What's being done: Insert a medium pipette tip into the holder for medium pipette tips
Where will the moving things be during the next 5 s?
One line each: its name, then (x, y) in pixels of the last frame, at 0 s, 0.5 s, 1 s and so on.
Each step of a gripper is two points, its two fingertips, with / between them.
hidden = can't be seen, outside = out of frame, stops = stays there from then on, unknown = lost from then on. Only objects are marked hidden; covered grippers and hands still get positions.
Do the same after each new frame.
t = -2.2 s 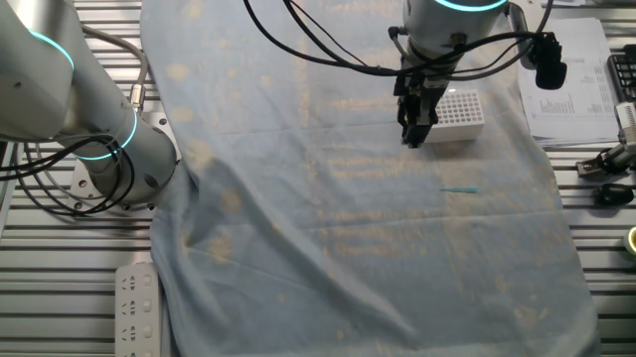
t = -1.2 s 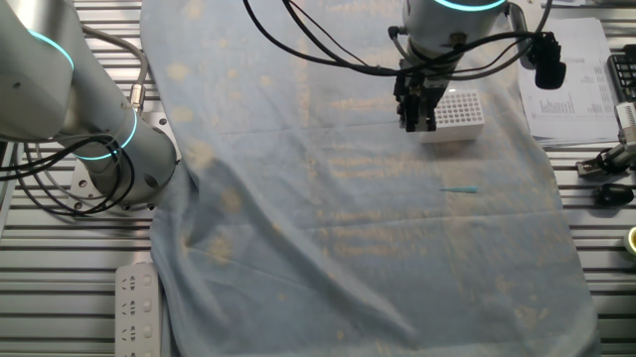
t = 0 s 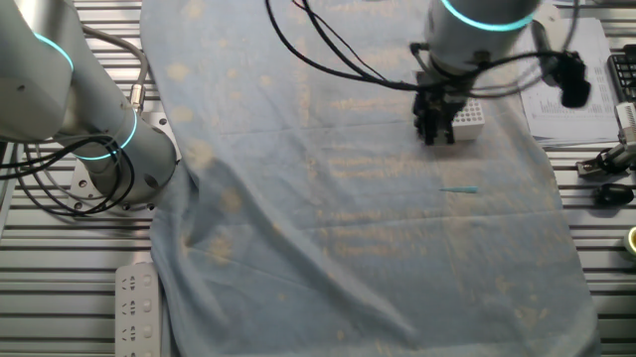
gripper: (425, 137)/(425, 137) (446, 157)/(446, 157) (455, 162)/(455, 162) (455, 161)/(455, 161) (453, 161)/(453, 161) (469, 171)/(469, 172) (483, 172)/(486, 182) (479, 180)/(481, 190) stops

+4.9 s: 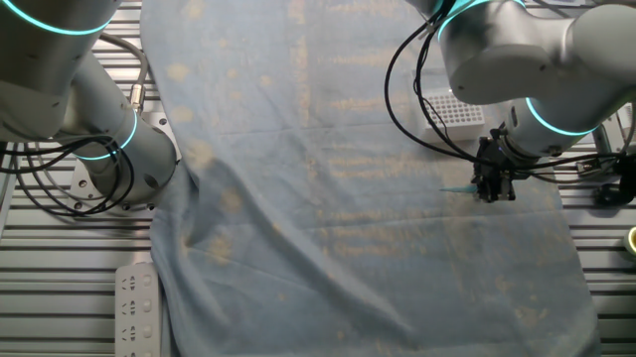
blue pipette tip: (460, 189) (460, 189) (460, 189) (460, 189) (464, 186) (468, 174) (472, 151) (475, 136) (481, 131) hidden hidden
gripper: (476, 183)/(477, 192) (476, 183)/(477, 192) (475, 183)/(477, 192) (475, 184)/(477, 192) (479, 185)/(479, 188) (487, 169)/(488, 172) (489, 136)/(490, 139) (489, 122)/(491, 124) (489, 118)/(492, 121) (489, 117)/(492, 118) (485, 93)/(488, 93)

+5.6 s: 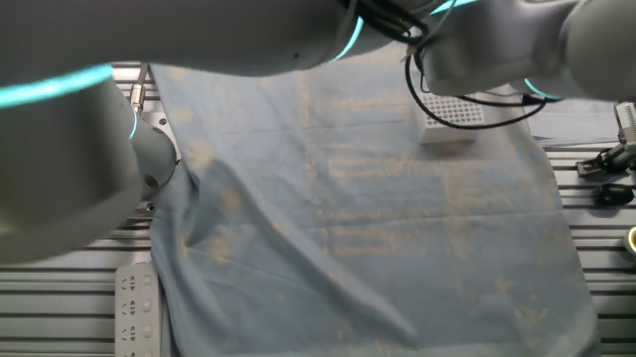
gripper: (474, 62)/(477, 62) (473, 65)/(476, 65) (465, 67)/(468, 67) (461, 67)/(464, 67) (459, 67)/(463, 67) (458, 63)/(461, 63) (457, 63)/(460, 63) (454, 66)/(457, 66) stops

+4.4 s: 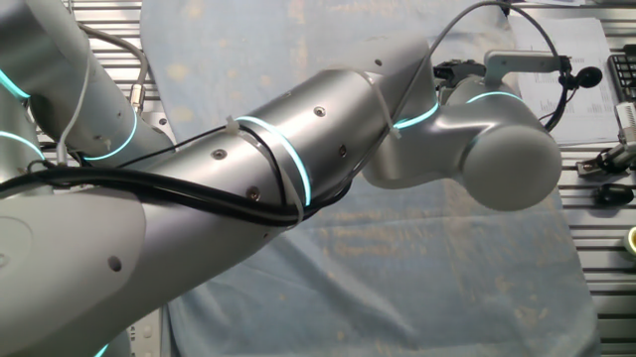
gripper: (452, 64)/(455, 64) (452, 67)/(455, 67) (451, 70)/(454, 70) (446, 74)/(450, 74) (445, 78)/(448, 78) (443, 82)/(449, 82) (442, 84)/(453, 84) (444, 83)/(454, 84) (453, 67)/(464, 68) (468, 56)/(468, 56) (465, 52)/(465, 52)

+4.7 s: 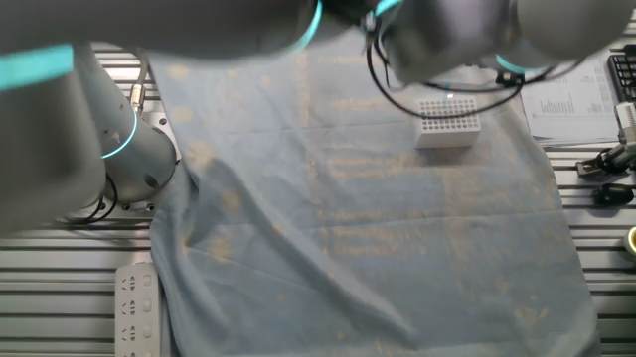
blue pipette tip: (446, 94) (446, 94) (446, 94) (446, 94) (446, 94) (446, 94) (446, 94) (446, 95) (446, 101) (445, 106) (445, 108)
gripper: (468, 56)/(468, 56) (465, 52)/(465, 52) (462, 55)/(462, 55) (456, 62)/(456, 62) (447, 68)/(447, 68) (439, 75)/(439, 75) (440, 75)/(440, 75) (441, 76)/(441, 76) (443, 80)/(443, 80) (445, 83)/(445, 83) (448, 87)/(448, 87)

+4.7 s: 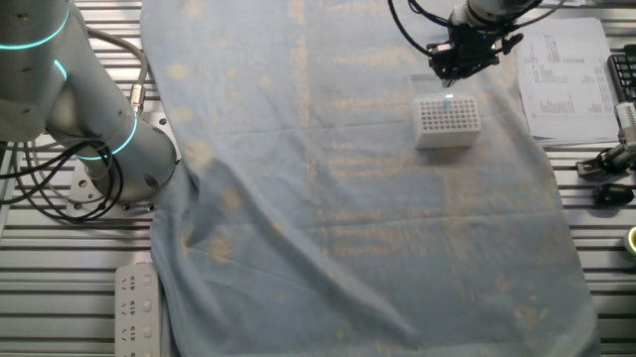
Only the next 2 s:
gripper: (447, 85)/(447, 85) (450, 91)/(450, 91) (452, 103)/(452, 103) (450, 136)/(450, 136) (442, 167)/(442, 167)

